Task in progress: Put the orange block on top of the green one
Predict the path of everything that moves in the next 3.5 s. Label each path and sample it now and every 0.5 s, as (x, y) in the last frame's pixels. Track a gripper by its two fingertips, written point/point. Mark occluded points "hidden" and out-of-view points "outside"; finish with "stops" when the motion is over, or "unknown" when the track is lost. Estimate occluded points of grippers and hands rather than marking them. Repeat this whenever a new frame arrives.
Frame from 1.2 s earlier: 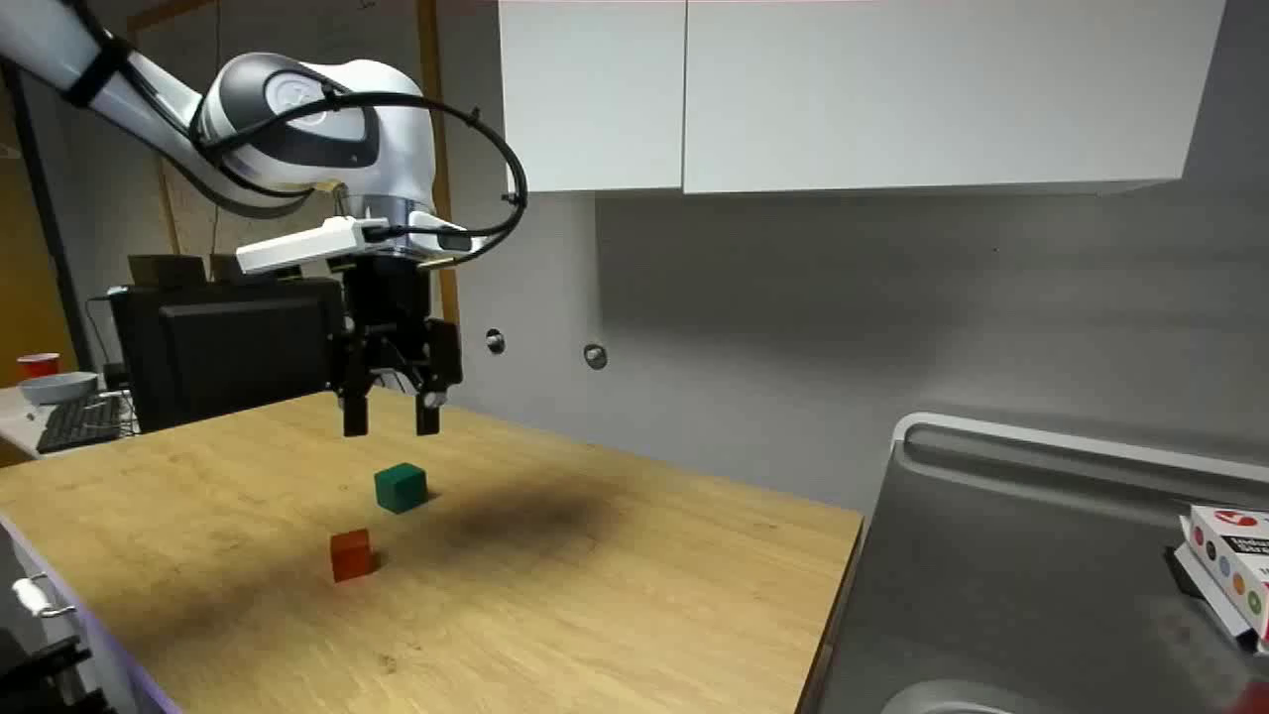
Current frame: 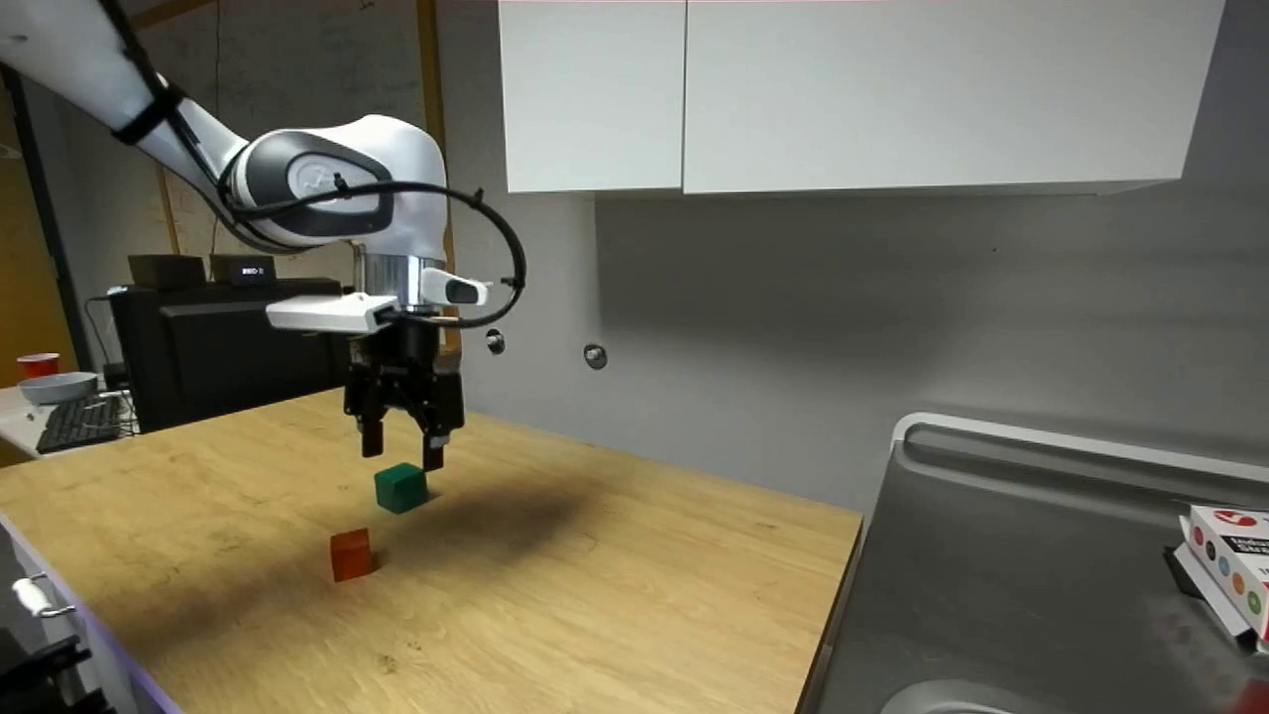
orange block: (351, 555) (351, 555) (351, 555) (352, 554) (366, 528) (378, 505) (388, 485) (398, 465)
black robot gripper: (371, 456)/(432, 470) (363, 492)/(413, 518) (344, 521)/(388, 551) (334, 545)/(372, 571) (354, 516)/(387, 538) (369, 492)/(399, 510) (377, 474)/(407, 490) (385, 456)/(416, 470)

